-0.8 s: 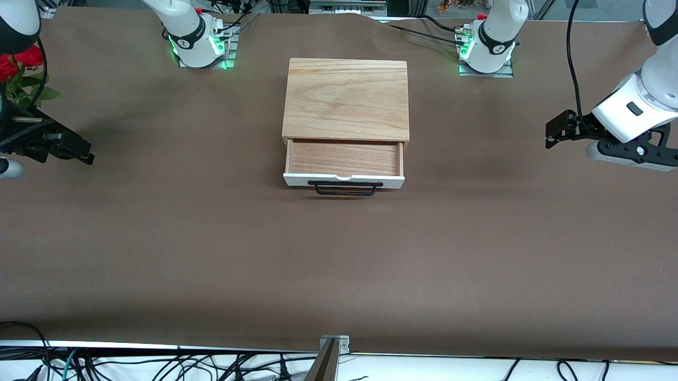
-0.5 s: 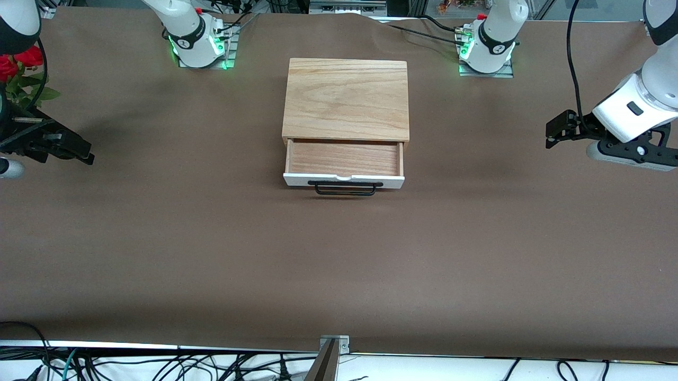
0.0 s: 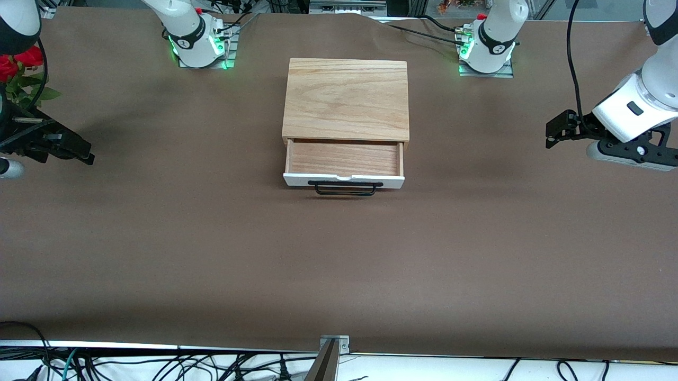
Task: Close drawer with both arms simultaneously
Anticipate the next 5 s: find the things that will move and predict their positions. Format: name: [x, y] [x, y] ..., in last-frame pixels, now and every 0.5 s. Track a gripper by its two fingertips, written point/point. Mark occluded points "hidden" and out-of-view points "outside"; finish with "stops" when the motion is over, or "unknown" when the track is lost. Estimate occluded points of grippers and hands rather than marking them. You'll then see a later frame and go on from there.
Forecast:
robot's left gripper: [548, 144]/[592, 152] [548, 144]/[592, 152] [543, 143]/[587, 152] [543, 143]/[587, 152] [541, 143]/[584, 151] [521, 137]/[562, 148] [468, 148]/[503, 163] [416, 175]/[444, 188] [377, 187]/[402, 198] [369, 188]/[394, 196] [363, 183]/[387, 190]
robot's right gripper: [49, 160]/[91, 162] [49, 160]/[91, 162] [49, 160]/[91, 162] [51, 161]/[93, 163] [64, 164]/[103, 165] [139, 188]/[172, 185] [238, 215]/[268, 206] [276, 213]/[304, 203] [293, 204]/[320, 194] [295, 198]/[322, 189] [298, 193]/[325, 184]

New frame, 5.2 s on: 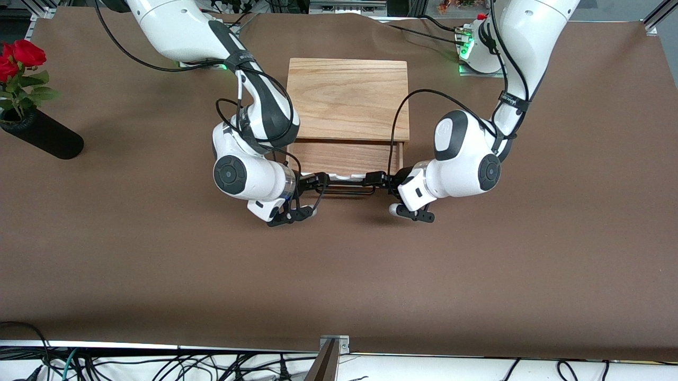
white-front wooden drawer: [344, 158] [344, 152] [344, 145] [345, 140] [345, 134] [345, 128] stops
robot's left gripper: [363, 183]/[387, 190] [362, 182]/[386, 189] [362, 173]/[386, 180] [362, 162]/[385, 169] [363, 152]/[386, 160] [365, 146]/[388, 154] [389, 144]/[412, 154] [435, 163]/[466, 178] [509, 186]/[547, 200] [548, 164]/[594, 171] [545, 146]/[589, 150]
robot's right gripper: [298, 192]/[326, 184] [301, 182]/[328, 175] [301, 175]/[329, 168] [301, 165]/[329, 158] [299, 158]/[327, 150] [301, 151]/[328, 144] [300, 158]/[328, 151] [251, 194]/[282, 188] [164, 205]/[198, 205] [94, 195]/[134, 198] [71, 163]/[113, 166]

